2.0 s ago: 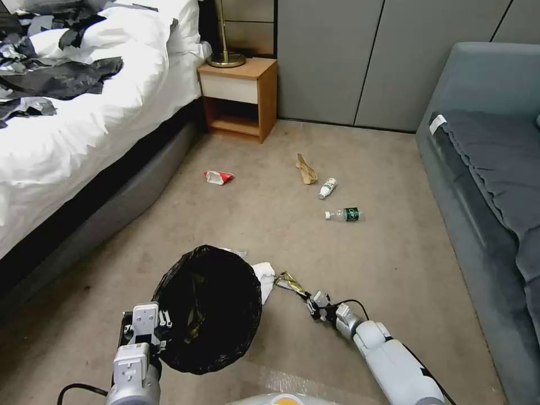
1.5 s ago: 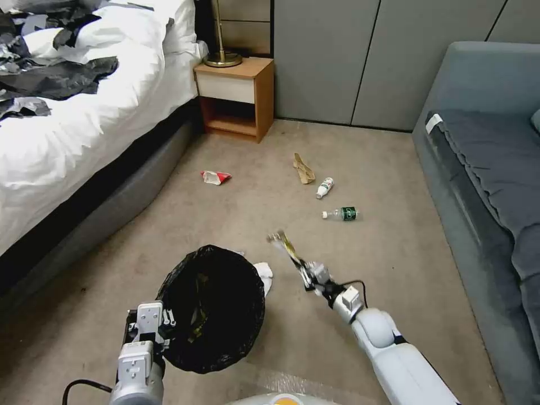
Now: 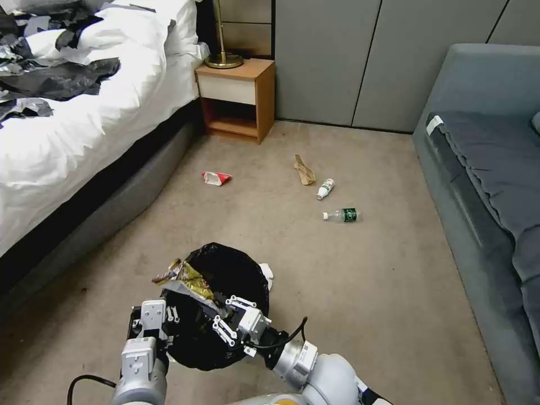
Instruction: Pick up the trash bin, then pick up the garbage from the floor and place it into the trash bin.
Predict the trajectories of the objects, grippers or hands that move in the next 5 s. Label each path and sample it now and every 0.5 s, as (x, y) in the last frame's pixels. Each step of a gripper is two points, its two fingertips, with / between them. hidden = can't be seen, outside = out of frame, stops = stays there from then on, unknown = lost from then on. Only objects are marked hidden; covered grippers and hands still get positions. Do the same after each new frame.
trash bin with black liner: (214, 306) (213, 305) (213, 305) (212, 305) (197, 300) (185, 293) (183, 286) (183, 282) (189, 288) (191, 294) (194, 299)
gold foil snack wrapper: (186, 283) (199, 304) (211, 327) (213, 327) (202, 321) (193, 314) (193, 307) (193, 303) (198, 310) (199, 316) (201, 321)
robot's left gripper: (166, 292)/(167, 292) (165, 290)/(166, 290) (165, 290)/(166, 290) (162, 290)/(163, 290) (148, 286)/(149, 286) (136, 282)/(137, 282) (128, 275)/(129, 275) (135, 274)/(136, 274) (140, 280)/(141, 280) (142, 286)/(143, 286) (144, 291)/(144, 291)
robot's right gripper: (202, 295)/(195, 304) (214, 287)/(189, 322) (222, 284)/(191, 330) (244, 246)/(208, 289) (336, 208)/(291, 232) (356, 231)/(312, 245) (325, 232)/(294, 248) (285, 254)/(271, 281) (253, 273)/(247, 304) (256, 272)/(249, 302) (261, 275)/(253, 302)

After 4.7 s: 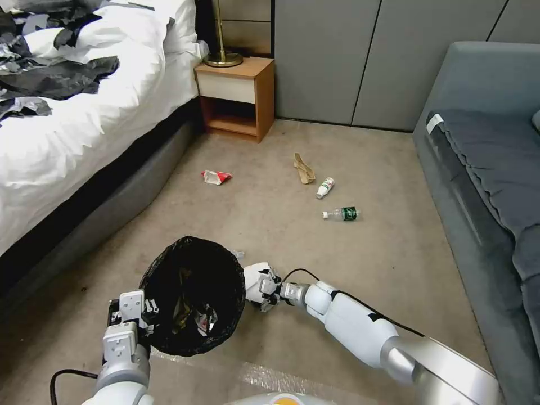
trash bin with black liner: (192, 296) (195, 301) (196, 303) (195, 301) (194, 297) (197, 296) (204, 300) (207, 300) stops
gold foil snack wrapper: (200, 318) (202, 323) (203, 325) (202, 323) (200, 319) (204, 318) (210, 323) (211, 323) hidden hidden hidden
white paper tissue: (256, 283) (256, 281) (258, 279) (260, 277) (266, 269) (272, 233) (236, 220) (213, 257) (211, 291) (213, 316) (208, 316)
robot's left gripper: (143, 287)/(144, 287) (145, 292)/(146, 292) (146, 294)/(147, 294) (146, 293)/(147, 292) (144, 286)/(145, 286) (150, 285)/(151, 285) (156, 287)/(157, 287) (160, 287)/(161, 287) stops
robot's right gripper: (259, 272)/(251, 301) (259, 279)/(252, 301) (259, 289)/(257, 295) (264, 296)/(264, 296) (268, 279)/(267, 279) (282, 226)/(282, 226) (244, 213)/(244, 213) (218, 261)/(218, 262) (219, 299)/(219, 300) (226, 290)/(216, 309) (236, 272)/(212, 314)

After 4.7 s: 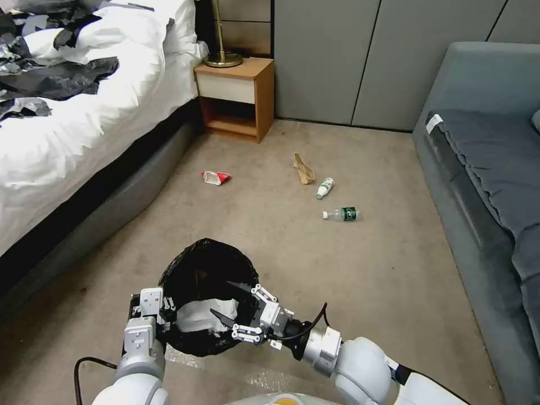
trash bin with black liner: (208, 298) (209, 300) (208, 297) (213, 294) (219, 291) (223, 294) stops
white paper tissue: (206, 316) (210, 316) (211, 314) (215, 310) (223, 306) (225, 308) stops
clear water bottle with green label: (343, 214) (343, 214) (343, 214) (343, 214) (343, 214) (343, 214) (345, 225) (351, 243) (355, 261) (360, 285) (365, 308)
small white drink bottle: (325, 188) (325, 188) (325, 188) (325, 188) (325, 188) (325, 188) (327, 197) (330, 211) (333, 225) (337, 242) (340, 260)
robot's left gripper: (162, 285)/(163, 285) (163, 287)/(164, 287) (162, 284)/(163, 284) (166, 279)/(167, 279) (174, 276)/(175, 276) (177, 278)/(178, 278) stops
robot's right gripper: (230, 285)/(214, 313) (248, 239)/(218, 282) (322, 189)/(283, 221) (399, 220)/(352, 229) (395, 264)/(351, 265) (403, 261)/(359, 259) (406, 258)/(362, 256) stops

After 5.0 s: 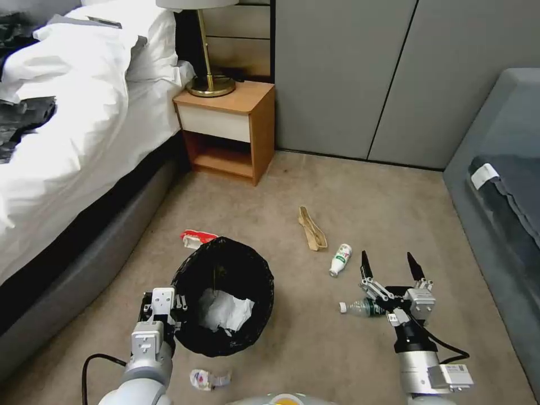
clear water bottle with green label: (365, 308) (369, 319) (373, 331) (373, 331) (373, 331) (373, 331) (373, 331) (370, 330) (364, 329) (361, 319) (343, 250)
small white drink bottle: (340, 260) (342, 269) (344, 278) stops
robot's right gripper: (408, 255)/(364, 254) (408, 253)/(363, 252) (415, 240)/(371, 252) (373, 268)/(362, 304) (371, 320)/(373, 360) (375, 321)/(376, 360) (380, 320)/(378, 356) (373, 313)/(369, 341) (362, 322)/(360, 334) (358, 311)/(355, 319) (336, 238)/(329, 245)

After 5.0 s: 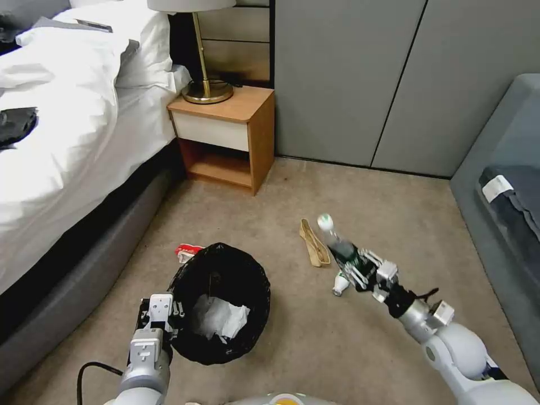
trash bin with black liner: (219, 304) (224, 303) (229, 304) (232, 305) (232, 304) (231, 303) (226, 301) stops
white paper tissue: (220, 318) (226, 318) (231, 318) (233, 319) (234, 318) (234, 318) (230, 317) stops
clear water bottle with green label: (343, 250) (287, 256) (246, 270) (236, 286) (237, 291) (242, 295) stops
small white drink bottle: (344, 278) (344, 278) (344, 278) (344, 278) (344, 278) (344, 278) (344, 278) (344, 278) (344, 279) (347, 292) (351, 307)
robot's left gripper: (173, 287)/(174, 287) (176, 287)/(177, 287) (184, 286)/(185, 286) (186, 287)/(187, 287) (187, 286)/(188, 286) (186, 284)/(187, 284) (181, 286)/(182, 286) stops
robot's right gripper: (336, 238)/(329, 245) (282, 226)/(274, 232) (241, 267)/(233, 273) (232, 284)/(222, 293) (245, 282)/(217, 308) (253, 276)/(221, 307) (308, 226)/(268, 246) (384, 252)/(342, 258) (393, 258)/(350, 263) (399, 255)/(356, 260) (398, 251)/(356, 257)

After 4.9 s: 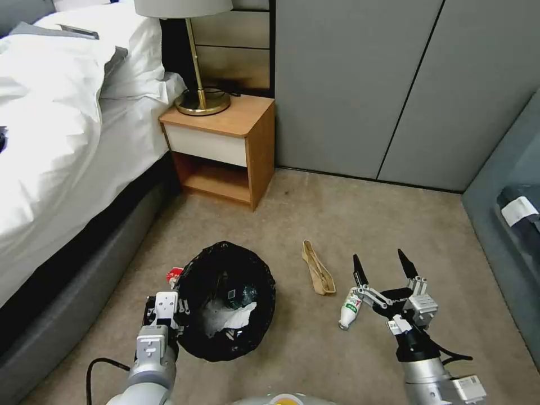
trash bin with black liner: (224, 301) (225, 301) (224, 303) (222, 306) (222, 310) (221, 309) (221, 308) (225, 307) (228, 307) (232, 309) (235, 310)
white paper tissue: (229, 317) (229, 317) (228, 319) (226, 322) (226, 326) (226, 325) (225, 325) (229, 324) (233, 323) (235, 325) (236, 328)
clear water bottle with green label: (239, 295) (239, 295) (239, 296) (237, 299) (237, 303) (237, 302) (236, 301) (240, 301) (243, 301) hidden (246, 304)
small white drink bottle: (351, 307) (351, 307) (351, 307) (351, 307) (351, 307) (356, 307) (360, 306) (322, 258) (278, 233) (225, 287) (227, 310)
robot's left gripper: (179, 285)/(179, 285) (179, 285)/(180, 285) (178, 285)/(179, 285) (176, 289)/(177, 289) (176, 293)/(177, 293) (175, 293)/(176, 293) (175, 293)/(176, 293) (177, 290)/(178, 290) (183, 290)/(184, 290) (188, 291)/(189, 291) (190, 292)/(191, 292)
robot's right gripper: (399, 252)/(356, 257) (403, 252)/(361, 251) (380, 284)/(347, 281) (366, 310)/(337, 308) (365, 300)/(337, 298) (360, 302)/(342, 299) (363, 302)/(352, 300) (363, 251)/(358, 250) (248, 237)/(242, 242) (217, 283)/(211, 289) (226, 277)/(207, 296)

